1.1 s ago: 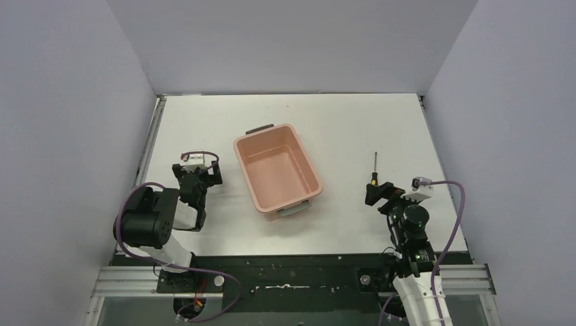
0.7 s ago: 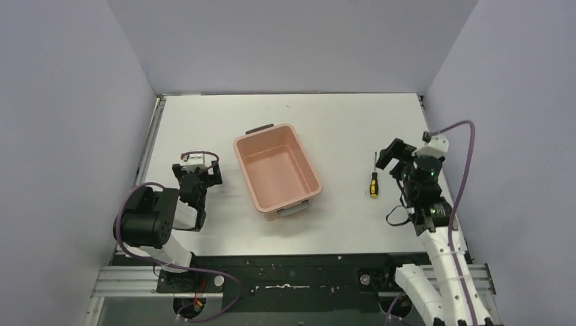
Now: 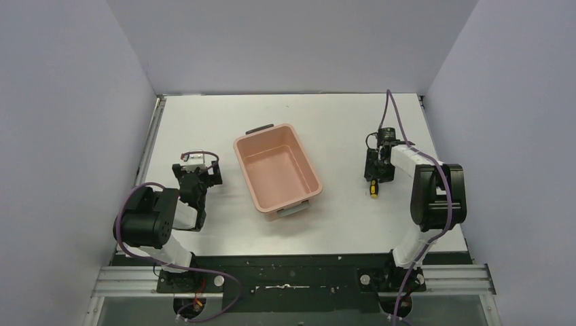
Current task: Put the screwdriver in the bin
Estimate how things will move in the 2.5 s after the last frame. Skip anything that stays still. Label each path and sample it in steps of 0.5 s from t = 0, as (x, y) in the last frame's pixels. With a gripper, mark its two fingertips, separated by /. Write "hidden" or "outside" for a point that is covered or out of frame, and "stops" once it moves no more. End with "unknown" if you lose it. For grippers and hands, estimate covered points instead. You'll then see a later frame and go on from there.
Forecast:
screwdriver with yellow and black handle: (374, 175) (356, 161) (284, 152) (280, 180) (286, 181) (286, 181)
right gripper: (370, 179)/(379, 180) (353, 165)/(361, 165) (284, 156)/(292, 155) (280, 190)/(290, 187) (269, 183)/(291, 177) (337, 147)/(384, 145)

